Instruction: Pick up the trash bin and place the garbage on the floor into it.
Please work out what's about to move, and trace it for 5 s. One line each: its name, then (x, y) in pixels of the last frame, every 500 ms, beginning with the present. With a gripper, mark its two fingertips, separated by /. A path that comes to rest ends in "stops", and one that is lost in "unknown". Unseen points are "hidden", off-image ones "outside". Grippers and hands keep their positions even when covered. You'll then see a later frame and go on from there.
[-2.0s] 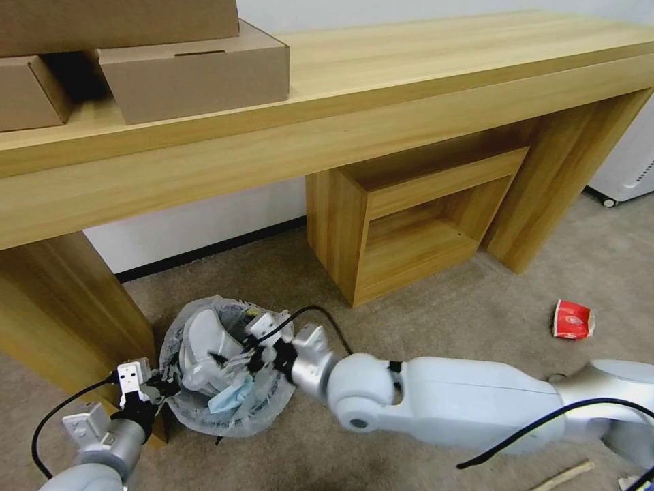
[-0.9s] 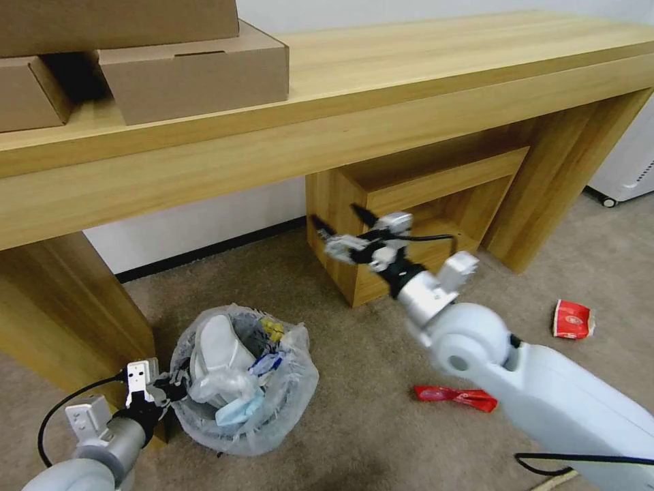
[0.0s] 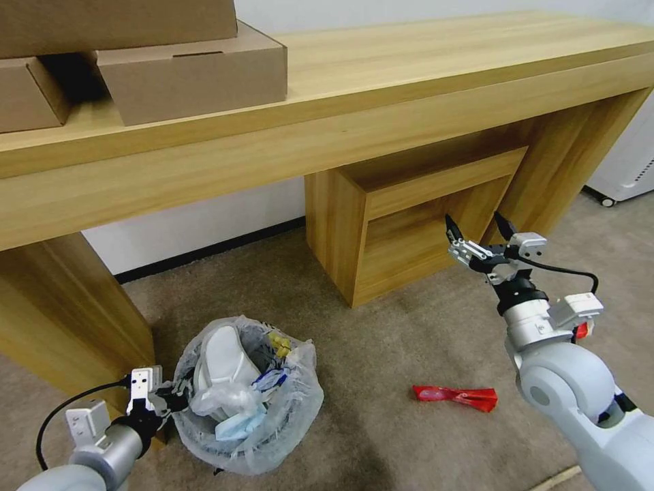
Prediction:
trash bin with plastic liner: (248, 395) (249, 397) (249, 399) (247, 399) (238, 395) (226, 392) (213, 389) (215, 390) stops
long red wrapper: (455, 397) (428, 385) (402, 373) (356, 363) (336, 360) (333, 360) (333, 360) (333, 360) (333, 365) (335, 373) (335, 373)
wooden stick: (548, 485) (521, 457) (494, 430) (447, 400) (426, 390) (423, 389) (423, 389) (423, 389) (424, 394) (428, 404) (428, 404)
robot's left gripper: (199, 369)/(199, 369) (200, 371)/(200, 371) (200, 373)/(200, 373) (198, 374)/(198, 374) (189, 373)/(190, 373) (174, 368)/(174, 368) (161, 370)/(162, 370) (164, 370)/(164, 370) stops
robot's right gripper: (498, 213)/(449, 215) (500, 220)/(451, 221) (502, 230)/(453, 231) (498, 231)/(449, 233) (495, 233)/(446, 234) (494, 232)/(445, 234) (493, 236)/(445, 237) (491, 241)/(444, 242) (488, 241)/(441, 243) (485, 245)/(439, 245) (439, 300)/(404, 286)

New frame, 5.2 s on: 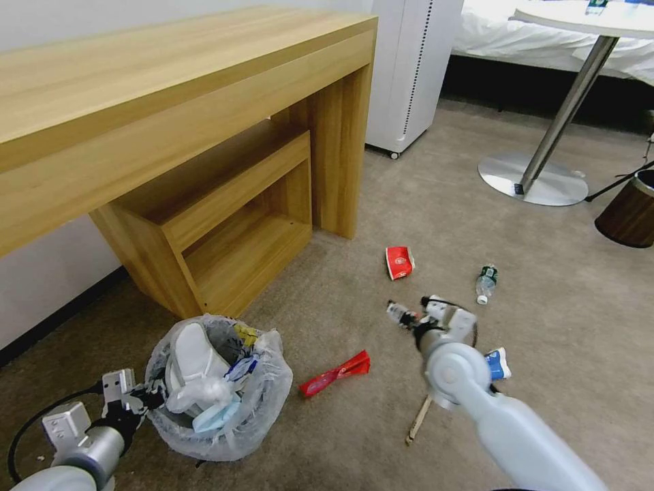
trash bin with plastic liner: (219, 388) (219, 385) (219, 382) (220, 382) (222, 383) (224, 381) (223, 378) (225, 374) (230, 370) (233, 366) (233, 363)
long red wrapper: (335, 373) (335, 373) (335, 373) (335, 374) (334, 374) (333, 374) (343, 366) (351, 301) (318, 258) (265, 276) (238, 309)
robot's left gripper: (169, 369)/(169, 369) (169, 369)/(170, 368) (169, 366)/(169, 366) (170, 367)/(171, 367) (172, 368)/(172, 368) (174, 366)/(174, 366) (174, 364)/(174, 364) (174, 361)/(175, 361) (180, 355)/(180, 355) (183, 353)/(183, 353) (183, 349)/(183, 349)
robot's right gripper: (421, 319)/(388, 302) (384, 354)/(355, 334) (366, 368)/(336, 352) (360, 369)/(334, 355) (353, 370)/(334, 362) (349, 369)/(340, 365) (348, 362)/(348, 362) (377, 300)/(377, 300) (328, 222)/(327, 222) (263, 266)/(263, 266) (236, 295)/(236, 295)

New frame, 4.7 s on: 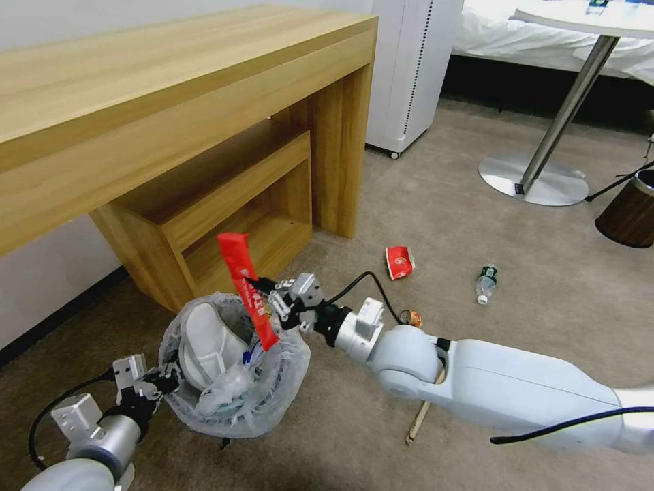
long red wrapper: (246, 291) (232, 321) (232, 334) (226, 335) (224, 334) (223, 336) (224, 337) stops
robot's right gripper: (247, 280)/(247, 280) (231, 307)/(231, 307) (234, 324)/(234, 324) (235, 319)/(224, 336) (248, 305)/(219, 347) (274, 266)/(235, 301) (376, 194)/(334, 202) (444, 205)/(405, 197) (473, 290)/(442, 266) (475, 373)/(445, 342) (455, 394)/(426, 368)

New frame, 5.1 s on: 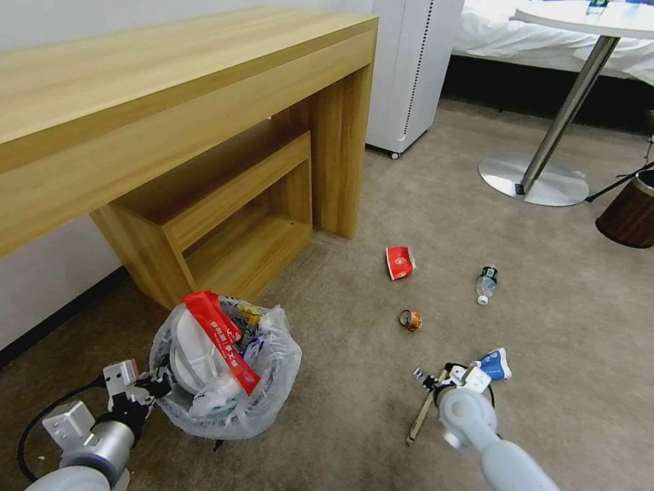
trash bin with plastic liner: (225, 367) (225, 367) (226, 368) (226, 368) (226, 369) (227, 369) (227, 366) (233, 360) (236, 358) stops
long red wrapper: (221, 341) (221, 341) (222, 341) (222, 342) (222, 343) (223, 343) (224, 340) (229, 334) (232, 331) stops
wooden stick: (428, 404) (428, 404) (428, 404) (429, 404) (431, 404) (434, 393) (426, 323) (371, 228) (300, 227) (242, 242) (218, 267)
robot's left gripper: (173, 355)/(174, 355) (174, 355)/(174, 355) (173, 354)/(173, 354) (174, 356)/(174, 356) (175, 357)/(175, 357) (173, 357)/(174, 356) (174, 355)/(175, 355) (182, 347)/(182, 346) stops
robot's right gripper: (448, 397)/(419, 371) (443, 408)/(417, 386) (435, 409)/(416, 393) (434, 409)/(427, 404) (433, 407)/(433, 407) (437, 398)/(437, 398) (422, 318)/(422, 317) (372, 241)/(372, 241) (302, 247)/(302, 247) (250, 263)/(250, 263) (229, 278)/(229, 278)

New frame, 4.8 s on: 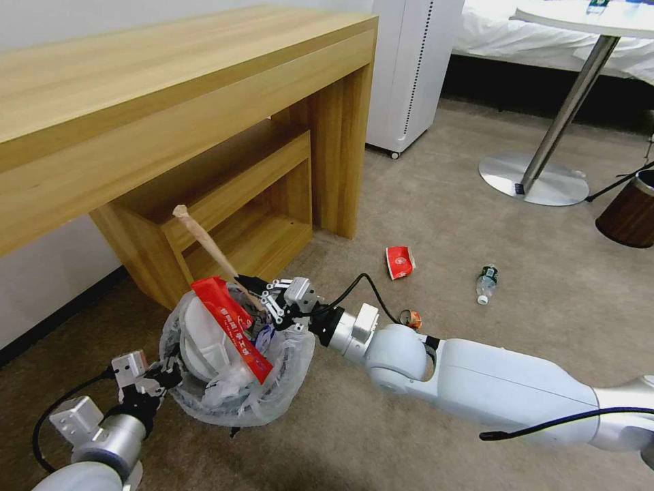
trash bin with plastic liner: (237, 354) (233, 351) (233, 352) (233, 352) (233, 354) (232, 358) (234, 370) (242, 389) (245, 394) (246, 385) (245, 384)
long red wrapper: (231, 328) (231, 327) (230, 330) (229, 333) (228, 336) (226, 340) (228, 353) (236, 370) (239, 376) (240, 368) (239, 367)
wooden stick: (224, 261) (211, 276) (218, 292) (225, 308) (230, 321) (228, 327) (231, 339) (242, 356) (245, 360) (245, 353) (244, 352)
robot's left gripper: (184, 343)/(184, 343) (182, 340)/(182, 340) (181, 338)/(181, 338) (182, 341)/(182, 341) (184, 342)/(184, 342) (181, 346)/(181, 346) (179, 358)/(180, 358) (191, 369)/(191, 369) (193, 374)/(193, 374) (195, 361)/(195, 361) (194, 358)/(194, 358)
robot's right gripper: (237, 278)/(236, 279) (227, 292)/(227, 292) (235, 314)/(235, 314) (253, 330)/(252, 330) (260, 323)/(250, 340) (272, 298)/(245, 341) (287, 272)/(253, 316) (355, 215)/(316, 249) (425, 187)/(380, 204) (561, 198)/(509, 192) (566, 235)/(512, 227)

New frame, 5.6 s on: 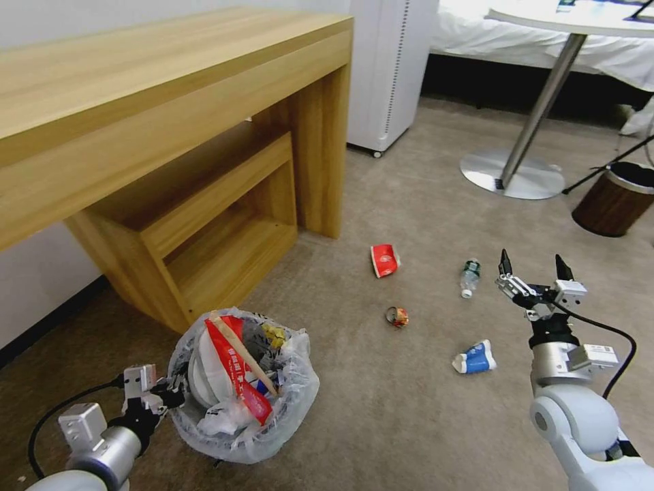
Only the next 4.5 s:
trash bin with plastic liner: (243, 386) (242, 386) (242, 389) (243, 394) (244, 399) (244, 397) stops
long red wrapper: (237, 368) (235, 369) (237, 373) (238, 377) (240, 382) (239, 379) stops
robot's right gripper: (560, 258)/(506, 252) (560, 261)/(506, 255) (563, 262)/(509, 257) (561, 267)/(507, 262) (562, 267)/(507, 261) (561, 269)/(507, 264) (557, 273)/(504, 268) (557, 274)/(503, 269) (553, 274)/(500, 269) (550, 275)/(497, 271)

